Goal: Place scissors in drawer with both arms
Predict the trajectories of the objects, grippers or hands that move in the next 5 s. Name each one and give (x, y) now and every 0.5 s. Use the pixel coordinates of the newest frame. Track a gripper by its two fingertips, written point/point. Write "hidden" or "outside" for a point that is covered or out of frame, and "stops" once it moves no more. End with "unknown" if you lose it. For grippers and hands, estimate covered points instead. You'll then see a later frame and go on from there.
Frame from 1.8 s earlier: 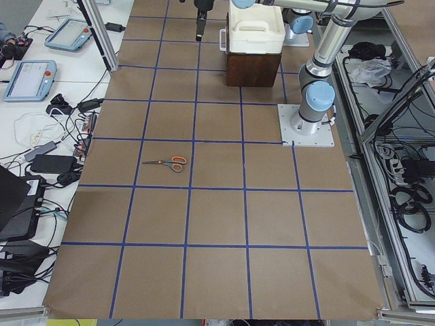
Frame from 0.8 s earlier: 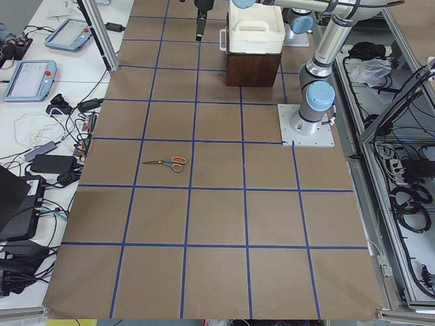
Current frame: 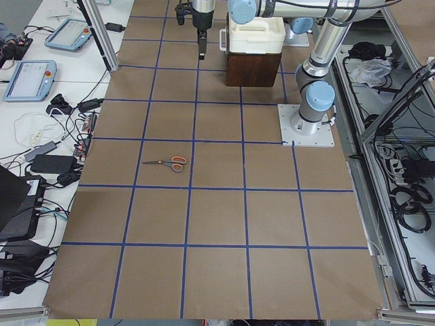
robot's left gripper: (201, 62)/(200, 49) (192, 99)/(191, 85) (181, 128)/(182, 113) (170, 153)/(174, 138) (162, 168)/(167, 152) (162, 170)/(167, 155) (164, 170)/(167, 157) (164, 169)/(167, 157) (165, 168)/(168, 157) stops
robot's right gripper: outside outside (201, 16)/(213, 8) (200, 34)/(214, 27) (202, 42)/(216, 35) (204, 46)/(219, 39) (208, 46)/(222, 39) (210, 48)/(224, 40) (211, 49)/(225, 40) stops

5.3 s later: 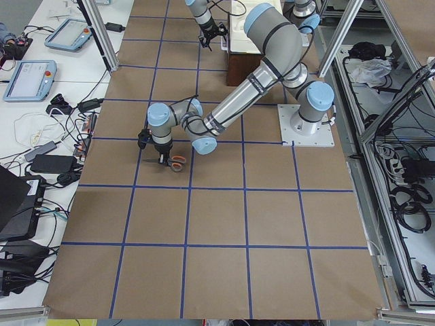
orange-handled scissors: (168, 163) (170, 145) (175, 123) (187, 95) (199, 69) (206, 60) (210, 56) stops
wooden drawer with white handle: (241, 44) (239, 44) (237, 44) (234, 44) (231, 44) (227, 44) (224, 44) (222, 44) (219, 44) (216, 44) (214, 44)
robot's left gripper: (166, 164)/(167, 159) (165, 153)/(166, 147) (170, 125)/(172, 119) (184, 93)/(185, 87) (197, 71)/(198, 65) (204, 62)/(205, 56) stops
robot's right gripper: (213, 51)/(226, 42) (211, 51)/(225, 43) (205, 51)/(218, 43) (202, 49)/(215, 42) (198, 49)/(212, 42) (195, 50)/(208, 43) (190, 49)/(203, 42) (188, 49)/(201, 42) (185, 49)/(199, 43) (182, 48)/(196, 42) (181, 48)/(194, 41)

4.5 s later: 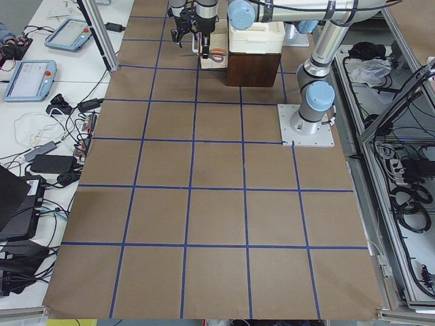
orange-handled scissors: (209, 54) (209, 54) (209, 54) (210, 54) (212, 52) (214, 51) (211, 47) (207, 42) (208, 38) stops
robot's left gripper: (205, 59)/(205, 54) (205, 59)/(205, 54) (205, 59)/(205, 54) (205, 59)/(205, 54) (206, 59)/(206, 54) (208, 54)/(212, 50) (211, 48)/(217, 47) (206, 42)/(212, 42) (206, 37)/(212, 37) stops
robot's right gripper: (183, 48)/(196, 42) (181, 48)/(194, 41) (179, 47)/(193, 40) (179, 44)/(193, 38) (178, 30)/(191, 24) (182, 10)/(191, 2) (190, 1)/outside outside outside outside outside

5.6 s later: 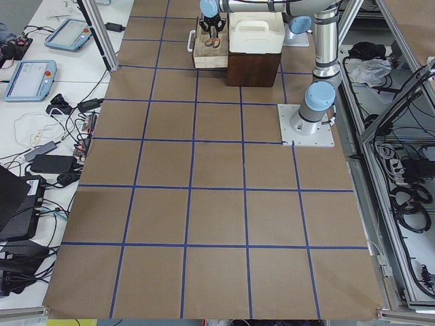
robot's left gripper: (211, 38)/(217, 38) (213, 39)/(219, 39) (209, 39)/(223, 38) (207, 37)/(223, 36) (198, 33)/(214, 33) (185, 31)/(203, 30) (186, 30)/(202, 24) (194, 35)/(199, 23) (202, 38)/(199, 24) (210, 39)/(206, 26) (213, 40)/(210, 27)

